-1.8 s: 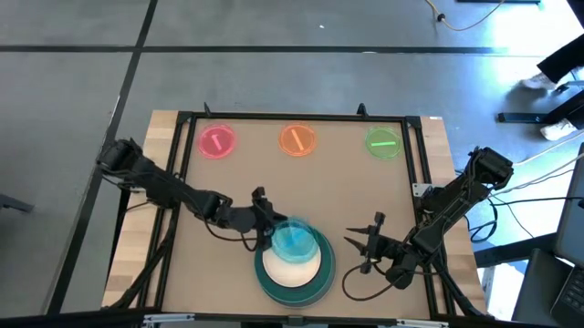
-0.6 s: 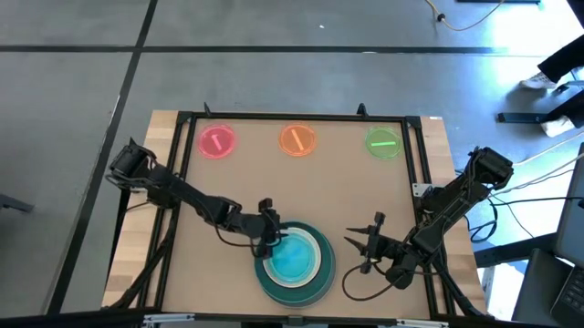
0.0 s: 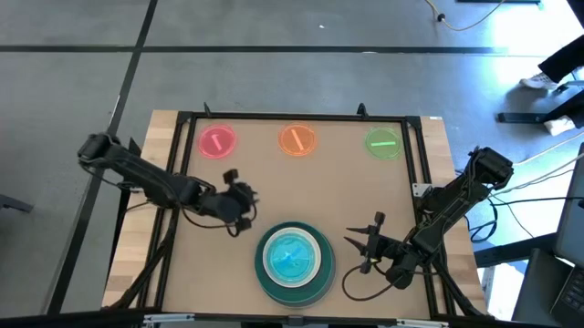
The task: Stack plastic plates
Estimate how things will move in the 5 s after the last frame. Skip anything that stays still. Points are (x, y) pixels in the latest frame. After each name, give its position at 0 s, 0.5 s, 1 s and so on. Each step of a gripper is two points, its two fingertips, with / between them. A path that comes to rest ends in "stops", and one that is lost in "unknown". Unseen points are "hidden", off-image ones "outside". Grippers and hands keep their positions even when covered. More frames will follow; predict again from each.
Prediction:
pink translucent plate: (216, 141) (216, 141) (216, 141) (216, 141) (216, 140) (215, 139) (239, 147) (262, 154) (284, 193) (298, 237) (296, 258)
robot's left gripper: (257, 193)/(259, 198) (238, 167)/(241, 171) (231, 156)/(234, 160) (223, 153)/(226, 156) (223, 151)/(227, 155) (224, 156)/(225, 156) (236, 159)/(237, 160) (264, 170)/(264, 170) (282, 209)/(282, 210) (284, 260)/(284, 260) (282, 274)/(281, 274)
robot's right gripper: (344, 236)/(346, 229) (344, 236)/(347, 229) (344, 235)/(347, 228) (344, 235)/(347, 228) (344, 235)/(347, 228) (344, 235)/(347, 228) (343, 231)/(345, 225) (339, 226)/(341, 219) stops

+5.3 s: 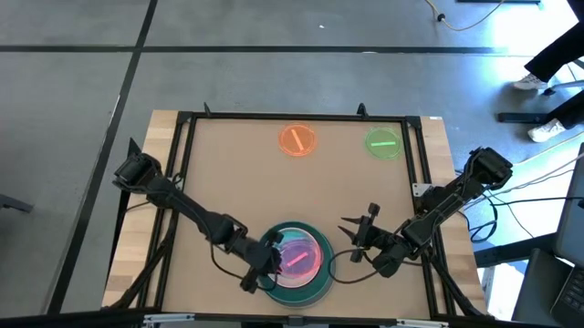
green translucent plate: (383, 143) (383, 143) (383, 143) (383, 143) (383, 143) (383, 143) (383, 142) (381, 139) (373, 139) (346, 158) (318, 180)
robot's left gripper: (281, 270)/(280, 272) (281, 250)/(279, 257) (294, 196)/(294, 203) (293, 184)/(294, 191) (277, 204)/(277, 211) (274, 200)/(276, 207) (274, 199)/(275, 205) (274, 198)/(275, 205) (277, 201)/(278, 208) (278, 205)/(279, 211) (277, 207)/(278, 214)
robot's right gripper: (339, 225)/(341, 219) (339, 225)/(341, 219) (339, 224)/(342, 217) (340, 222)/(343, 216) (356, 181)/(360, 176) (369, 163)/(374, 159) (367, 154)/(372, 150) (367, 149)/(369, 148) (357, 149)/(357, 149) (340, 173)/(340, 173) (319, 197)/(319, 197)

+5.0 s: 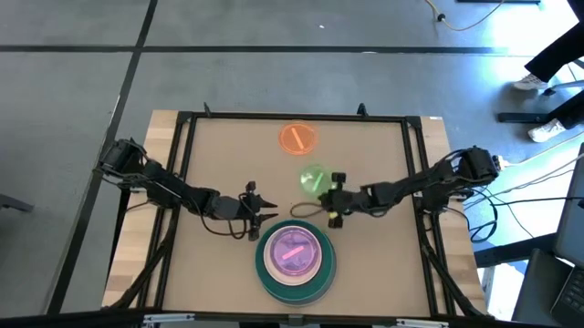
green translucent plate: (318, 180) (302, 215) (299, 236) (297, 248) stops
robot's left gripper: (277, 207)/(278, 214) (275, 214)/(276, 221) (274, 217)/(275, 225) (273, 211)/(275, 218) (269, 204)/(271, 211) (269, 204)/(271, 211) (270, 206)/(272, 213) (274, 208)/(275, 215) (274, 207)/(275, 214) (283, 191)/(284, 197) (282, 178)/(283, 184)
robot's right gripper: (319, 197)/(319, 197) (312, 231)/(312, 231) (311, 249)/(311, 249) (313, 260)/(313, 260) (313, 267)/(313, 267) (311, 262)/(310, 261) (314, 267)/(310, 259) (328, 256)/(324, 247) (336, 237)/(335, 228) (342, 220)/(343, 211) (342, 217)/(343, 208)

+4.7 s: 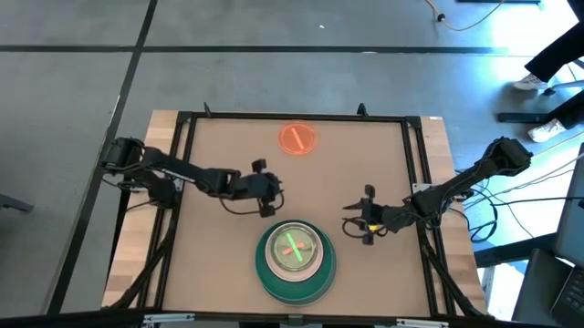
orange translucent plate: (297, 139) (297, 139) (297, 139) (297, 139) (297, 139) (297, 139) (297, 139) (297, 139) (297, 139) (302, 140) (307, 150)
robot's left gripper: (282, 184)/(283, 190) (281, 170)/(283, 176) (276, 163)/(280, 173) (281, 166)/(284, 177) (290, 161)/(294, 170) (291, 154)/(296, 164) (297, 150)/(302, 159) (301, 147)/(305, 156) (303, 154)/(303, 155) (306, 156)/(306, 156) (310, 167)/(310, 167)
robot's right gripper: (342, 218)/(343, 209) (342, 215)/(343, 206) (343, 212)/(344, 203) (343, 209)/(345, 201) (344, 209)/(346, 200) (344, 208)/(346, 200) (344, 206)/(347, 197) stops

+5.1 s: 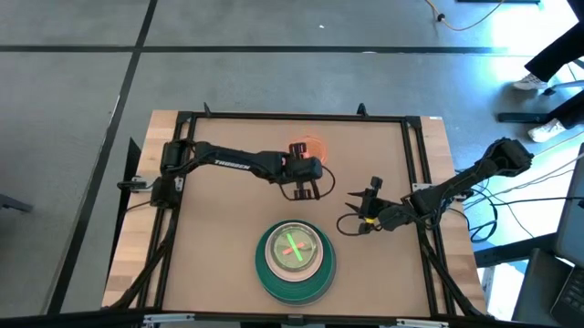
orange translucent plate: (308, 152) (306, 177) (291, 190) (284, 205) (288, 221) (292, 237) (295, 247) stops
robot's left gripper: (310, 169)/(310, 169) (306, 193)/(306, 193) (288, 208)/(288, 209) (273, 229)/(273, 229) (277, 268)/(277, 269) (284, 269)/(284, 270) (280, 267)/(277, 273) (280, 246)/(278, 252) (274, 205)/(274, 212) (255, 182)/(255, 186) (239, 172)/(239, 172)
robot's right gripper: (345, 202)/(348, 194) (347, 205)/(349, 196) (349, 205)/(351, 196) (349, 204)/(351, 195) (349, 204)/(351, 196) (348, 210)/(350, 202) (347, 210)/(349, 202) (344, 210)/(346, 202) (343, 193)/(345, 185) (346, 180)/(346, 177) (355, 175)/(355, 174)

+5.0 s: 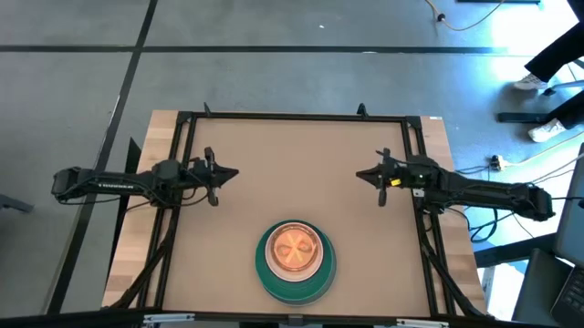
robot's right gripper: (355, 175)/(355, 174) (368, 167)/(368, 167) stops

